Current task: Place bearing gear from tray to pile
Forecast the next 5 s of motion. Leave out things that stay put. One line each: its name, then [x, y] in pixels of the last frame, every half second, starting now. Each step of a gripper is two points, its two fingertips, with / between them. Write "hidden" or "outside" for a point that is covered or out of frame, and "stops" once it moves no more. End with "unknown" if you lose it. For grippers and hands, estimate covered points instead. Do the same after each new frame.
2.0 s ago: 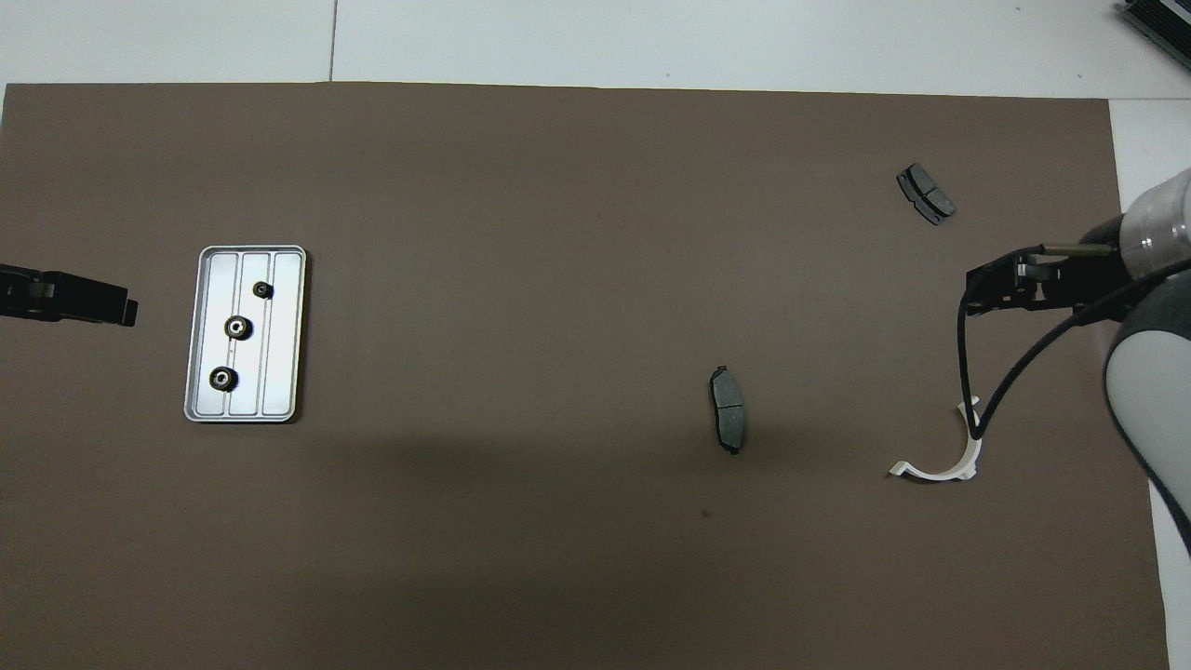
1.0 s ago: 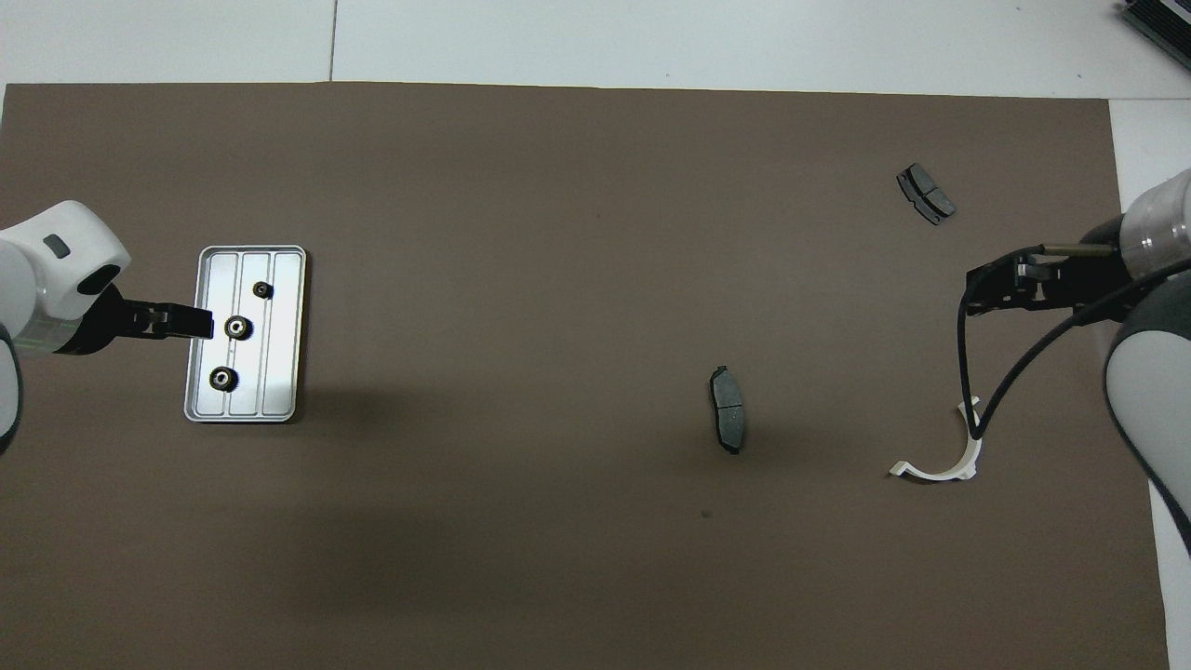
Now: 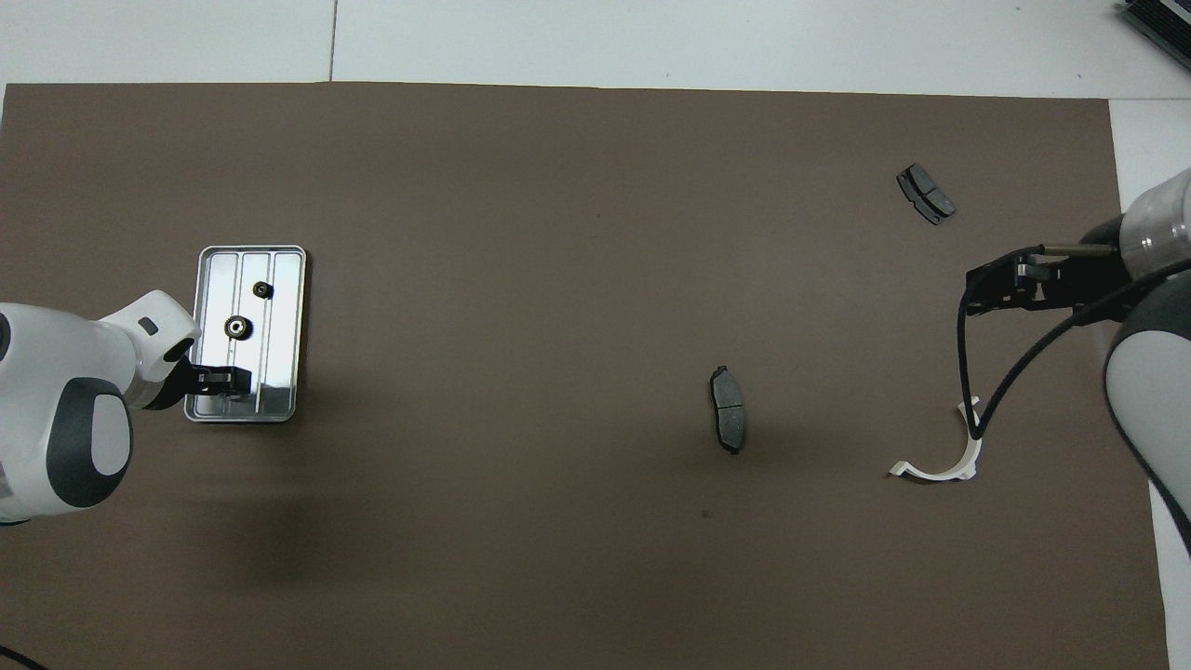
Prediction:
black bearing gear: [223, 378] [223, 378] [245, 341] [393, 330] [445, 344] hidden [551, 387] [551, 387] [551, 387] hidden hidden
robot's left gripper: [241, 382]/[193, 383] [231, 386]/[205, 387] [230, 359]/[208, 359] [386, 333]/[364, 336] [554, 392]/[533, 395] [561, 347]/[503, 362] [358, 270]/[289, 284] [251, 288]/[181, 288] [263, 329]/[206, 325] [262, 318]/[214, 315] [258, 316]/[227, 314]
robot's right gripper: [1073, 313]/[974, 304] [1073, 313]/[974, 304] [1073, 313]/[974, 304] [1073, 313]/[974, 304] [1073, 313]/[974, 304] [1069, 313]/[970, 305] [949, 306]/[856, 303] [747, 339]/[669, 335] [664, 342]/[595, 341] [607, 369]/[543, 368] [582, 387]/[526, 388]

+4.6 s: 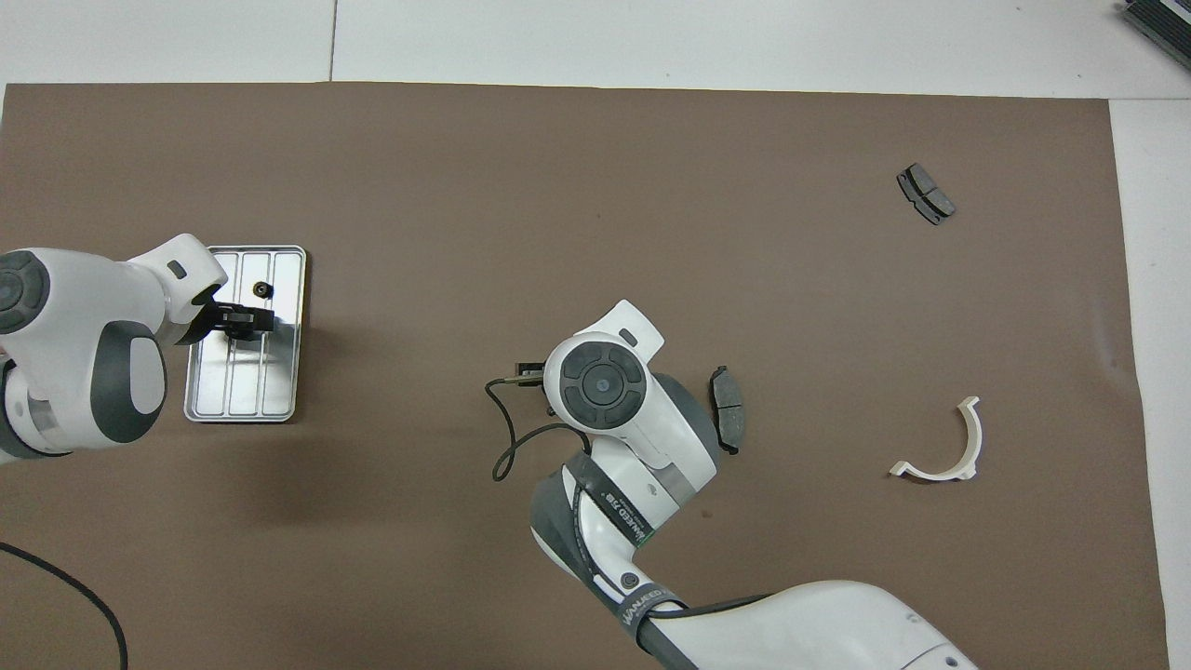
black bearing gear: [238, 328] [246, 328] [267, 300] [373, 288] [544, 324] [558, 342] stops
robot's left gripper: [263, 318]/[215, 315] [257, 316]/[230, 314] [244, 281]/[220, 279] [408, 252]/[386, 258] [551, 308]/[529, 314] [580, 313]/[516, 327] [367, 240]/[300, 253] [247, 253]/[178, 257] [274, 283]/[222, 286] [273, 289]/[239, 291] [266, 289]/[248, 290]
robot's right gripper: [605, 371]/[541, 370] [580, 387]/[528, 388] [569, 380]/[546, 381] [638, 317]/[613, 314] [818, 285]/[793, 283] [919, 308]/[895, 308] [953, 338]/[930, 336] [966, 334]/[915, 333] [830, 321]/[765, 319] [685, 332]/[619, 329] [623, 326]/[558, 325]

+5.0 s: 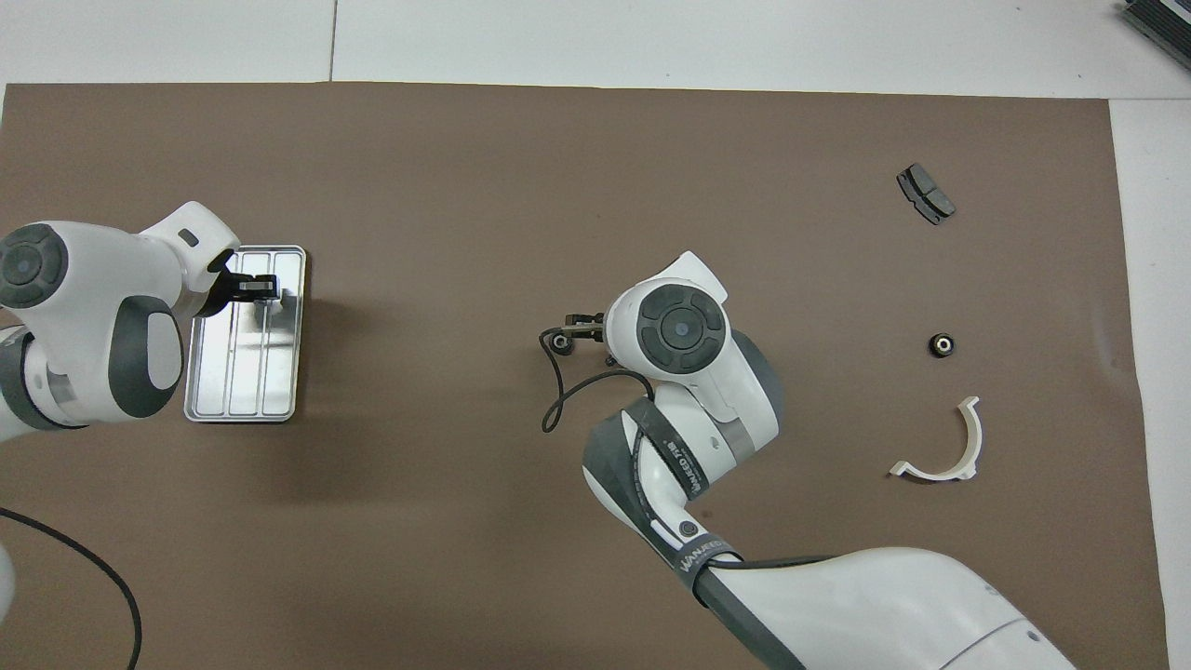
black bearing gear: [558, 342] hidden hidden hidden hidden hidden hidden [849, 404] hidden [849, 404] [849, 404]
small black bearing gear: [262, 290] [260, 271] [320, 255] [381, 251] [471, 263] [544, 302] hidden [542, 331] [542, 331] [542, 331] hidden
robot's left gripper: [267, 289]/[248, 290] [264, 283]/[248, 284] [310, 245]/[294, 247] [420, 256]/[404, 260] [515, 288]/[499, 293] [587, 325]/[540, 335] [482, 243]/[416, 268] [273, 238]/[192, 252] [171, 273]/[72, 283] [142, 276]/[34, 284] [148, 257]/[46, 264]
robot's right gripper: [625, 326]/[561, 324] [591, 336]/[535, 337] [581, 344]/[535, 346] [572, 336]/[548, 337] [652, 327]/[627, 324] [765, 372]/[740, 370] [846, 399]/[822, 399] [882, 386]/[820, 388] [794, 351]/[725, 352] [659, 332]/[591, 329] [591, 327]/[526, 327]

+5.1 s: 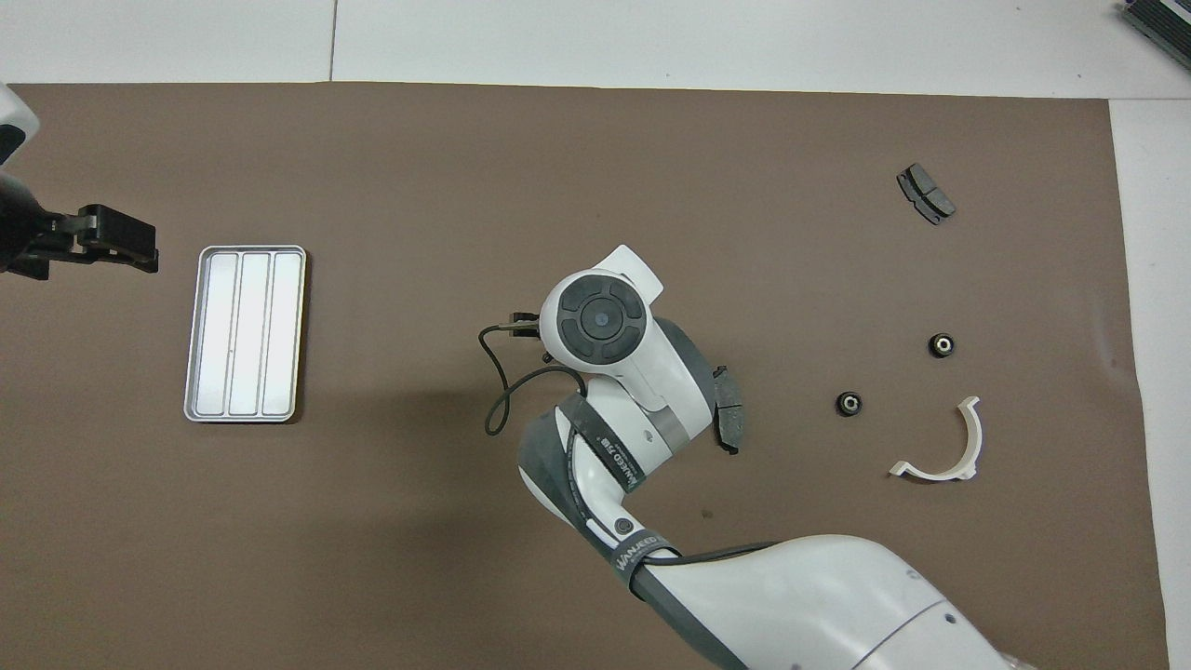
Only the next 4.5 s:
robot's right gripper: [585, 324]/[522, 325] [565, 319]/[523, 320] [556, 327]/[521, 330] [552, 329]/[523, 331] [558, 310]/[542, 311] [711, 230]/[694, 229] [831, 229]/[816, 228] [872, 223]/[839, 221] [955, 209]/[879, 205] [1052, 250]/[960, 244]

